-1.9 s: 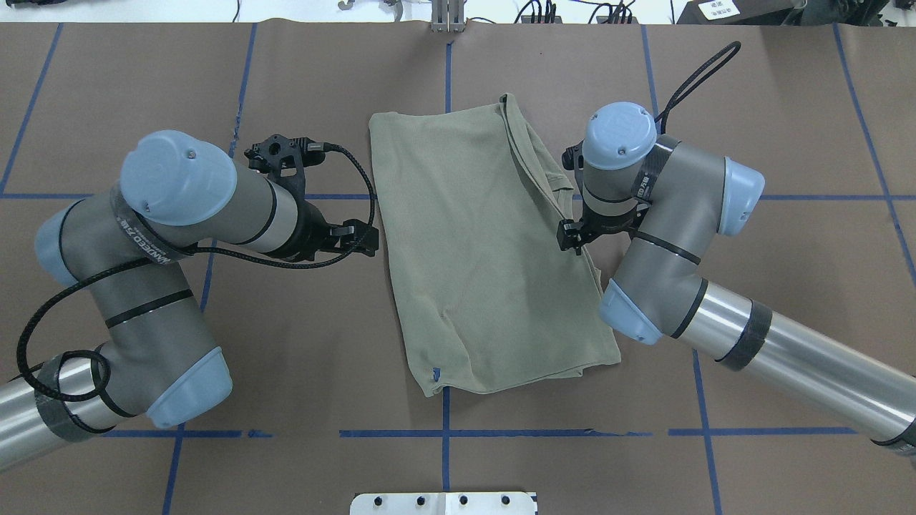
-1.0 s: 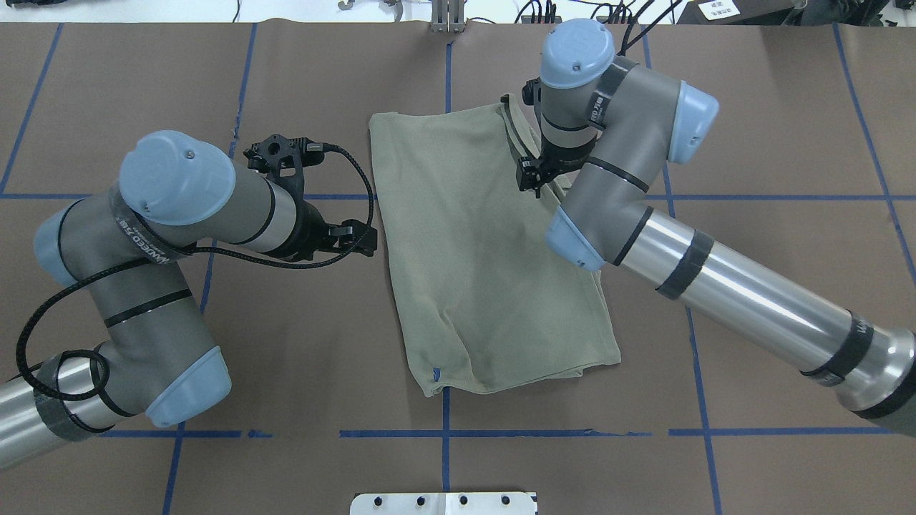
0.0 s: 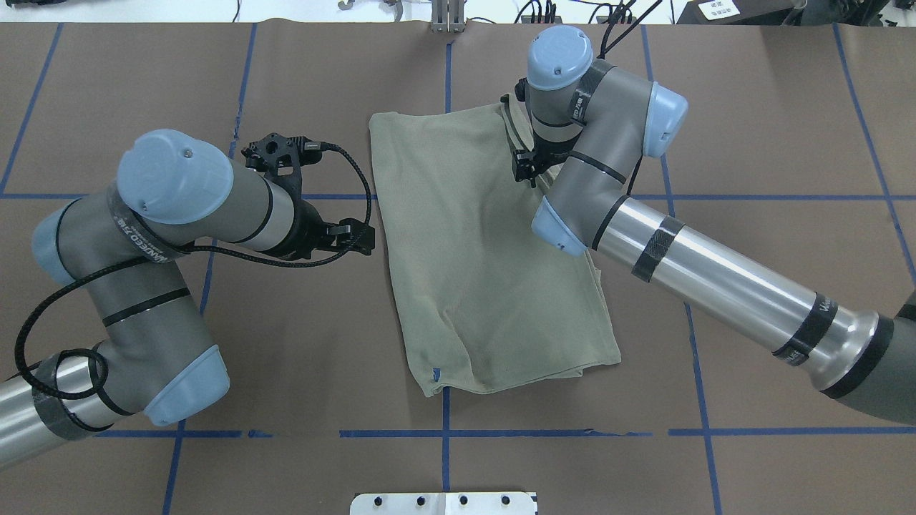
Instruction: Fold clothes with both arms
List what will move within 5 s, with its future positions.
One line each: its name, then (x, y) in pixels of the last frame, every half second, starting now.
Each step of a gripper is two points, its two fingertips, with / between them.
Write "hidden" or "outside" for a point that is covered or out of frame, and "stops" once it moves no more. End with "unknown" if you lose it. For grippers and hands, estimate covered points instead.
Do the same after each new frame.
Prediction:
olive green shirt: (484, 249) (485, 248) (485, 248) (485, 248) (485, 248) (485, 248) (485, 248) (483, 247) (476, 252) (467, 269) (465, 278)
robot's left gripper: (313, 251)/(368, 249) (315, 249)/(370, 247) (314, 245)/(369, 242) (350, 313)/(404, 295) (387, 366)/(435, 332) (413, 379)/(456, 345) (420, 396)/(457, 366) (431, 366)/(436, 362) (401, 362)/(403, 360) (394, 389)/(397, 387) (393, 402)/(396, 400)
robot's right gripper: (537, 183)/(584, 169) (560, 167)/(607, 154) (554, 148)/(602, 136) (561, 158)/(612, 148) (580, 173)/(634, 165) (584, 176)/(638, 168) (586, 178)/(641, 170) (590, 181)/(644, 173) (574, 195)/(629, 193) (533, 254)/(590, 266) (510, 337)/(564, 363)

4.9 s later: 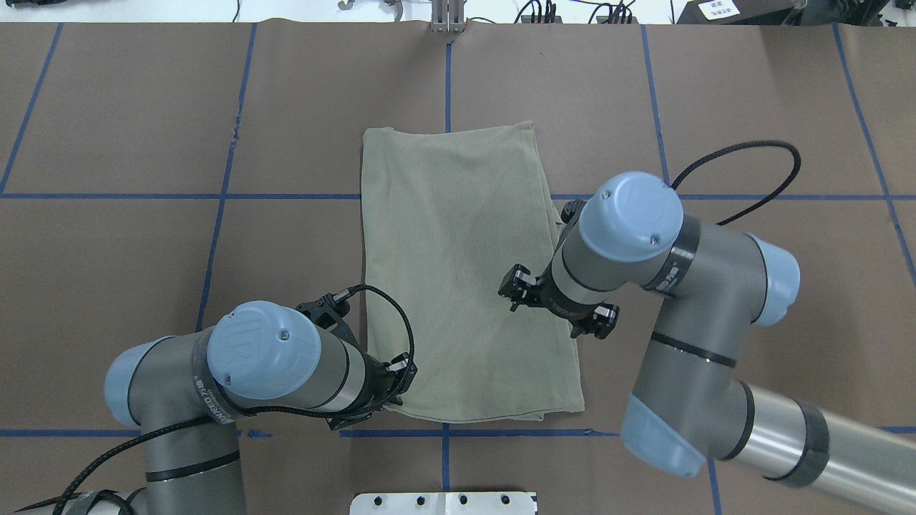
olive green shirt: (465, 278) (465, 278) (465, 278) (465, 278) (464, 278) (464, 279) (462, 283) (461, 295) (461, 304) (461, 293) (461, 270)
robot's left gripper: (394, 402)/(396, 400) (394, 403)/(397, 401) (395, 404)/(398, 402) (395, 405)/(398, 403) (396, 406)/(399, 404) (397, 410)/(400, 408) (398, 412)/(401, 410) (393, 417)/(396, 415) (379, 440)/(382, 438) (365, 352)/(368, 351) (377, 268)/(380, 266)
robot's right gripper: (512, 329)/(565, 355) (516, 383)/(566, 414) (519, 404)/(569, 435) (525, 412)/(561, 434) (528, 405)/(562, 426) (532, 400)/(551, 412) (535, 402)/(538, 403) (532, 414)/(535, 416) (541, 429)/(544, 431) (533, 362)/(536, 364) (527, 258)/(529, 260)

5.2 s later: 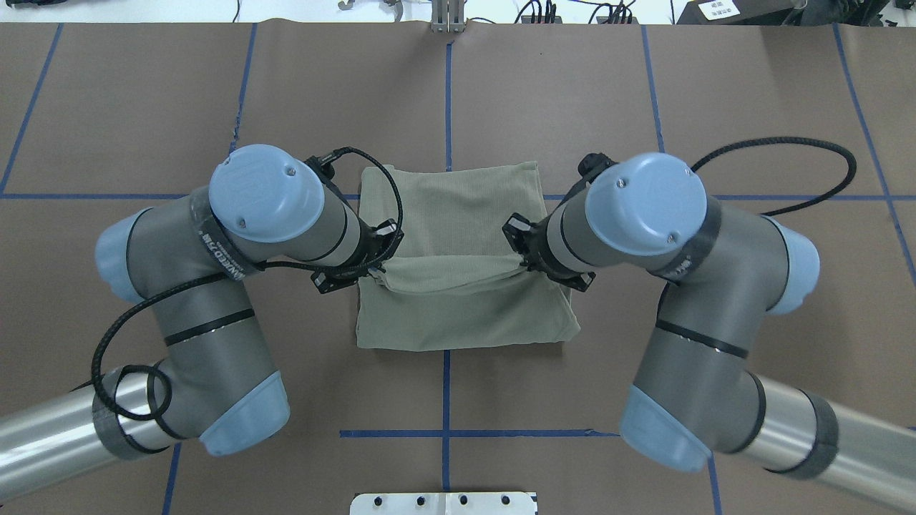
olive green shirt: (461, 260) (457, 240) (458, 232) stops
robot's left gripper: (382, 239)/(385, 237) (381, 184)/(385, 182) (356, 167)/(390, 144) (325, 143)/(371, 115) (229, 123)/(282, 110) (59, 95)/(118, 108) outside outside outside outside outside
robot's right gripper: (524, 221)/(527, 223) (511, 168)/(513, 170) (498, 144)/(520, 163) (497, 118)/(538, 152) (563, 120)/(614, 144) (760, 153)/(823, 158) outside outside outside outside outside

